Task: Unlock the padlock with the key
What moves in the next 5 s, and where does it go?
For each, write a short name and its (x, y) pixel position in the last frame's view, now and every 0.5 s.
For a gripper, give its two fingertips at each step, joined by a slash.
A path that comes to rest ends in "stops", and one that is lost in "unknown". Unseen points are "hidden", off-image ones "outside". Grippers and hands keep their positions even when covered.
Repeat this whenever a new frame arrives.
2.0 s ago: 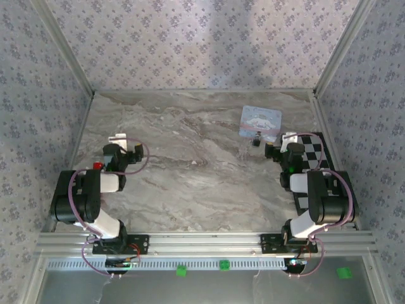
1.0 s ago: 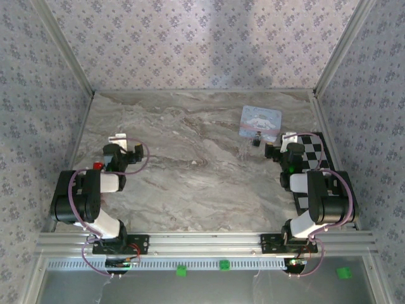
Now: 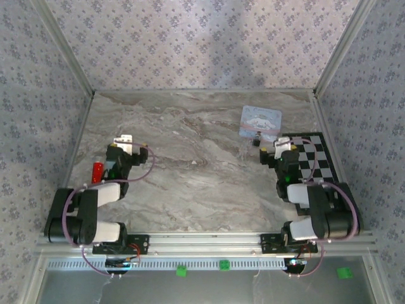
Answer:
small metal key: hidden (171, 217) (171, 217) hidden hidden hidden hidden hidden hidden (207, 163) (212, 165)
robot's left gripper: (120, 144)/(142, 145) (119, 142)/(143, 141) (126, 169)/(143, 160) (136, 170)/(156, 166) (112, 172)/(133, 165) (112, 174)/(134, 167) (113, 174)/(134, 167) (113, 174)/(134, 167) (113, 174)/(135, 167) (123, 175)/(144, 169) (151, 177)/(171, 174)
robot's right gripper: (265, 148)/(288, 147) (260, 140)/(284, 139) (253, 158)/(272, 162) (203, 200)/(223, 191) (171, 219)/(186, 207) (170, 223)/(179, 215) (171, 223)/(177, 217) (173, 220)/(176, 217) (175, 217)/(176, 217) (196, 195)/(196, 195) (230, 178)/(230, 178)

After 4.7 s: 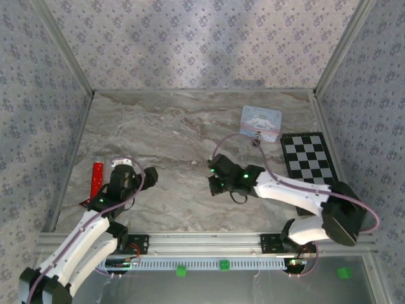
small metal key: (207, 163) (215, 167) (222, 170) (228, 173) (228, 173) (227, 173) (227, 172) (227, 166) (227, 161) (227, 156) (224, 158)
robot's left gripper: (132, 177)/(152, 171) (170, 174)/(190, 174) (209, 169)/(222, 172) (221, 170)/(228, 173) (224, 171)/(227, 172) (224, 171)/(227, 172) (226, 171)/(226, 171) (214, 160)/(214, 160) (219, 153)/(219, 153) (225, 153)/(225, 153) (222, 155)/(222, 155)
robot's right gripper: (213, 183)/(213, 183) (232, 177)/(232, 177) (229, 179)/(229, 179) (227, 181)/(227, 180) (225, 181)/(225, 181) (227, 179)/(227, 179) (228, 179)/(228, 179) (231, 168)/(236, 167) (230, 160)/(233, 161) (224, 160)/(227, 160) (223, 164)/(225, 162)

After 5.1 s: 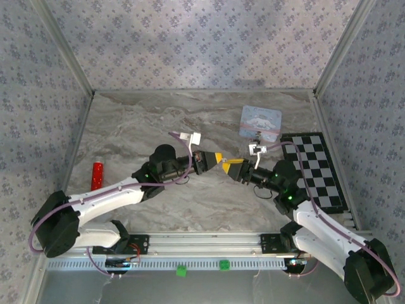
small metal key: (223, 159) (223, 159) (222, 159) (222, 159) (229, 159) (246, 158) (259, 161) (272, 164) (280, 166) stops
robot's left gripper: (221, 156)/(222, 156) (221, 156)/(221, 156) (219, 156)/(220, 156) (219, 156)/(219, 156) (211, 155)/(217, 156) (195, 149)/(207, 149) (233, 144)/(244, 146) (246, 142)/(256, 144) (248, 139)/(257, 140) (252, 138)/(260, 140) (252, 140)/(255, 141)
robot's right gripper: (223, 164)/(225, 162) (221, 163)/(223, 161) (220, 163)/(221, 162) (221, 163)/(221, 162) (222, 159)/(222, 159) (254, 158)/(254, 158) (275, 167)/(275, 167) (282, 169)/(282, 169) stops

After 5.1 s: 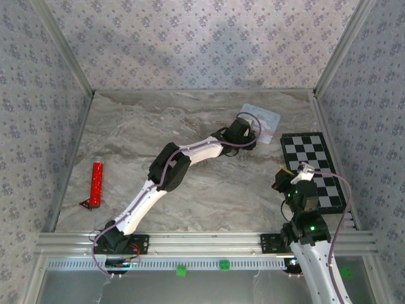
small metal key: (280, 166) (280, 166) (275, 168) (271, 169) (256, 175) (236, 179) (224, 177) (222, 174) stops
light blue tin box: (258, 123) (237, 133) (227, 140) (217, 146) (214, 148) (214, 148) (212, 146) (211, 145) stops
robot's left gripper: (251, 141)/(253, 141) (222, 146)/(224, 146) (192, 163)/(194, 162) (214, 169)/(216, 169) (220, 170)/(223, 169) (218, 169)/(220, 168) (218, 166)/(220, 165) (218, 165)/(220, 163) stops
robot's right gripper: (280, 169)/(280, 169) (280, 169)/(280, 169) (279, 169)/(279, 169) (275, 171)/(275, 171) (256, 179)/(256, 179) (238, 183)/(238, 184) (227, 181)/(227, 181) (225, 175)/(225, 175) stops

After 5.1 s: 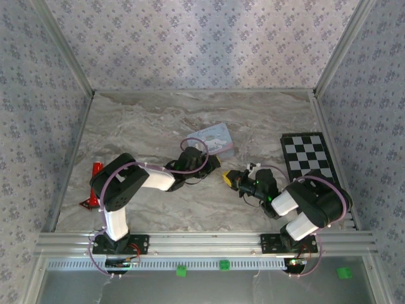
small metal key: (220, 172) (219, 171) (219, 171) (218, 170) (218, 169) (217, 168) (216, 167) stops
robot's right gripper: (224, 174)/(224, 174) (223, 175)/(223, 175) (222, 174)/(222, 174) (222, 173)/(222, 173) (221, 173)/(221, 173) (220, 172)/(220, 172) (218, 171)/(218, 171) stops

